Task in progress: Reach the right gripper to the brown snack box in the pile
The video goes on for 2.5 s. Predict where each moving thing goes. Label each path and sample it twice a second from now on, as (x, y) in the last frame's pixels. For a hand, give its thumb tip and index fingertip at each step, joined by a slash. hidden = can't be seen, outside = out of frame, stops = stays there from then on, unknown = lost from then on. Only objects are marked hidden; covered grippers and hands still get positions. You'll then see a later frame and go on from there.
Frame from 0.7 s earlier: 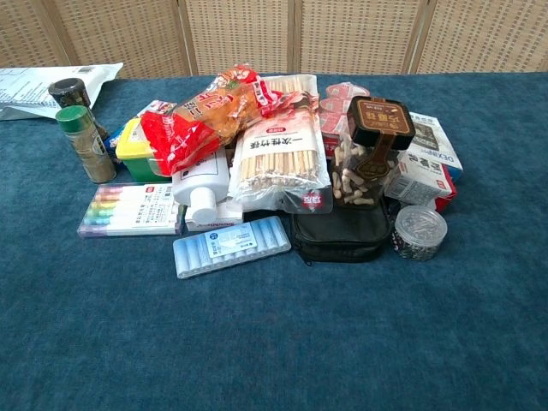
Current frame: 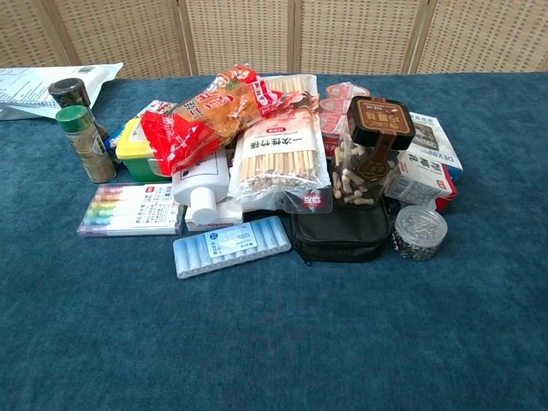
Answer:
clear snack jar with brown lid: (369, 152) (369, 152) (369, 152) (369, 152) (378, 138) (390, 121)
right robot hand: outside (517, 180)/(492, 102) (453, 172)/(431, 102) (399, 164)/(383, 100) (395, 146)/(379, 84) (402, 124)/(387, 64)

